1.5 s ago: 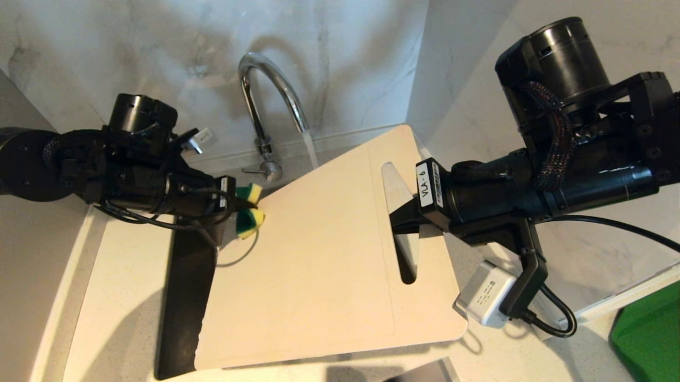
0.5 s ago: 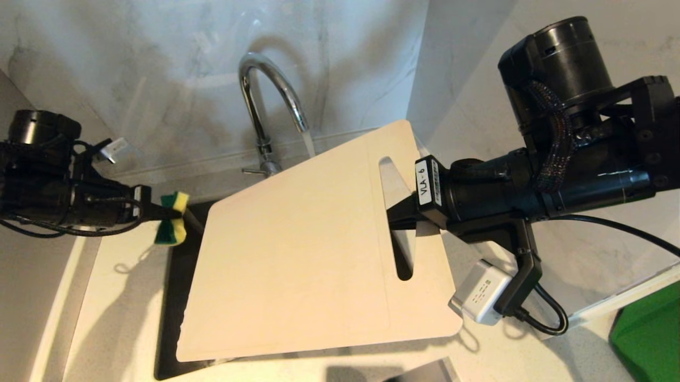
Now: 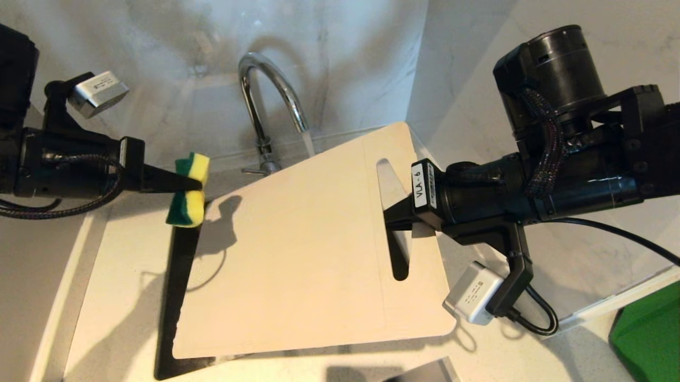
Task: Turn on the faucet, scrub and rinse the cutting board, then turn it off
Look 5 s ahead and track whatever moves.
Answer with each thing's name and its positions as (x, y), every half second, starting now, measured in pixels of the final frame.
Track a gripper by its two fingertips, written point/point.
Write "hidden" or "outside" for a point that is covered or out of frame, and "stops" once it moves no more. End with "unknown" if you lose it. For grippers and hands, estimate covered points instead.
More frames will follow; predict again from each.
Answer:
beige cutting board: (314, 254) (316, 243) (318, 232) (318, 223) (315, 219) (312, 215) (312, 214) (316, 214) (316, 214) (314, 212) (313, 209)
yellow and green sponge: (189, 190) (196, 225) (203, 260) (205, 282) (192, 253) (178, 225) (188, 240) (219, 294) (186, 295) (142, 290) (128, 215)
robot's left gripper: (192, 190)/(193, 190) (233, 249)/(234, 249) (244, 280)/(245, 280) (194, 279)/(195, 279) (144, 254)/(145, 254) (145, 204)/(146, 203) (212, 254)/(214, 254) (222, 293)/(224, 294) (178, 300)/(179, 300) (142, 290)/(143, 290) (113, 217)/(115, 216)
robot's right gripper: (382, 225)/(378, 223) (382, 220)/(378, 217) (382, 206)/(377, 203) (381, 204)/(376, 201) (378, 196)/(374, 193) (381, 195)/(377, 192) (381, 197)/(377, 194) (379, 199)/(375, 195) (380, 198)/(376, 195) stops

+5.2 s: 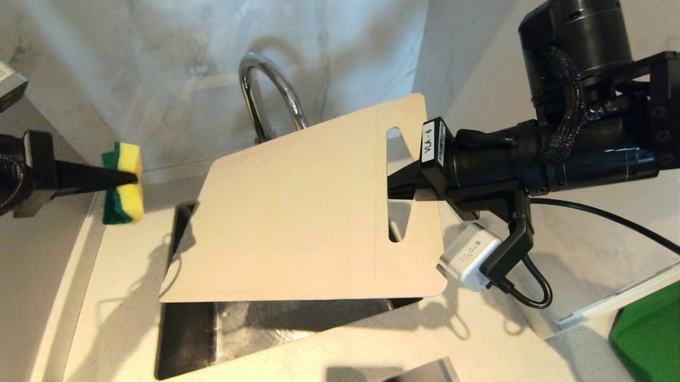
beige cutting board: (313, 207) (320, 208) (327, 209) (327, 208) (324, 205) (319, 203) (325, 200) (329, 198) (330, 199) (330, 202) (329, 205)
yellow and green sponge: (123, 184) (180, 207) (237, 230) (224, 245) (165, 255) (121, 256) (101, 300) (81, 339) (79, 353) (86, 358) (92, 363)
robot's left gripper: (126, 184)/(127, 183) (259, 187)/(260, 186) (284, 227)/(285, 227) (222, 260)/(223, 260) (155, 267)/(156, 267) (121, 252)/(122, 252) (100, 294)/(101, 294) (73, 348)/(75, 347) (74, 360)/(75, 360) (80, 365)/(82, 365) (84, 369)/(86, 369)
robot's right gripper: (385, 193)/(380, 189) (389, 197)/(384, 193) (387, 197)/(384, 193) (388, 192)/(384, 189) (392, 187)/(388, 184) (391, 191)/(388, 187) (397, 189)/(394, 185) (403, 186)/(399, 182) (405, 190)/(401, 186) stops

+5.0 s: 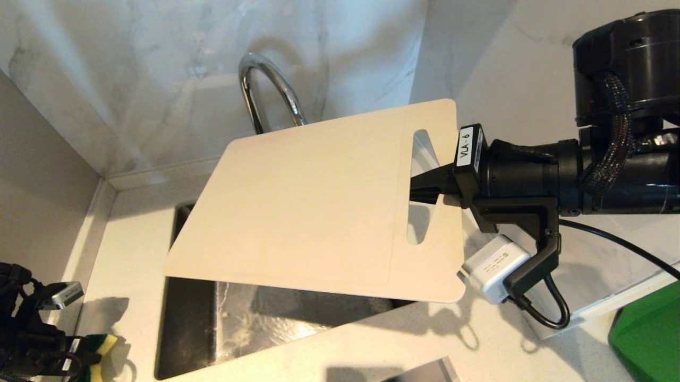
beige cutting board: (329, 205) (331, 202) (332, 200) (334, 198) (337, 201) (339, 203) (342, 204) (346, 205) (349, 206) (353, 208) (357, 211)
robot's left gripper: (84, 369)/(86, 369) (91, 379)/(93, 379) (94, 381)/(96, 381) (79, 377)/(107, 377) (59, 366)/(103, 368) (45, 348)/(97, 349) (37, 322)/(91, 324) (74, 315)/(86, 316) (54, 325)/(55, 326) outside outside
robot's right gripper: (404, 193)/(401, 189) (405, 190)/(402, 186) (407, 191)/(404, 186) (410, 189)/(406, 184) (415, 191)/(412, 187) (416, 193)/(413, 188) (418, 193)/(415, 188) (421, 195)/(418, 191) (423, 197)/(421, 192) (425, 196)/(422, 191) (430, 202)/(427, 198)

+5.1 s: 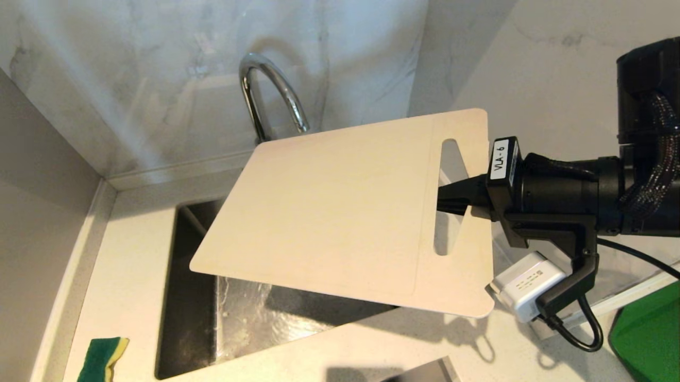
beige cutting board: (358, 212) (364, 218) (368, 220) (370, 221) (373, 219) (374, 212) (379, 197) (389, 212) (396, 237) (402, 263) (408, 278)
robot's right gripper: (431, 202)/(428, 198) (437, 208)/(434, 203) (441, 210)/(438, 205) (441, 211)/(438, 207) (446, 210)/(443, 205) (446, 204)/(444, 199) (450, 190)/(448, 185) (459, 204)/(458, 199) (463, 235)/(461, 230) (473, 270)/(471, 265) (473, 278)/(471, 272)

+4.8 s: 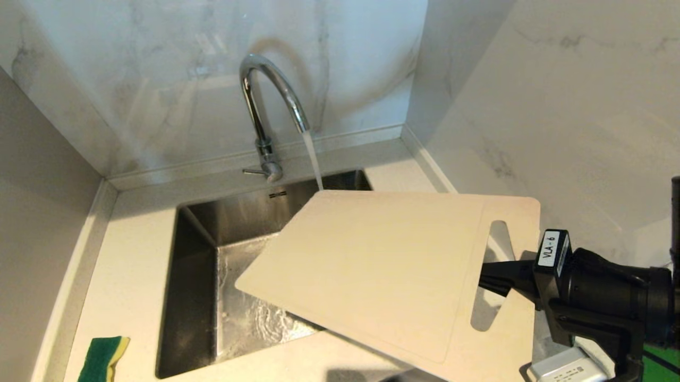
beige cutting board: (406, 279) (410, 277) (414, 276) (423, 278) (438, 276) (452, 274) (462, 271) (462, 260) (459, 240) (459, 221) (468, 225)
robot's right gripper: (474, 276)/(472, 271) (470, 278)/(468, 273) (469, 280)/(467, 274) (483, 287)/(480, 282) (506, 302)/(504, 296) (525, 295)/(522, 289) (537, 278)/(535, 272) (539, 269)/(537, 263) (529, 257)/(527, 251) (519, 241)/(518, 235) (521, 244)/(520, 238)

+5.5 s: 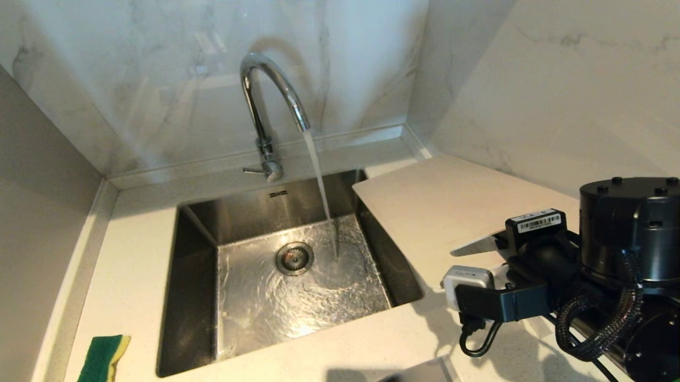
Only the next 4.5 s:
beige cutting board: (464, 222) (457, 227) (441, 235) (444, 250) (447, 265) (447, 282) (448, 296) (447, 300) stops
robot's right gripper: (509, 241)/(508, 235) (492, 249)/(492, 243) (474, 256)/(474, 250) (477, 271)/(477, 265) (484, 291)/(483, 285) (486, 325)/(484, 319) (494, 352)/(492, 344) (481, 356)/(479, 349) (491, 366)/(489, 358) (489, 373)/(487, 365)

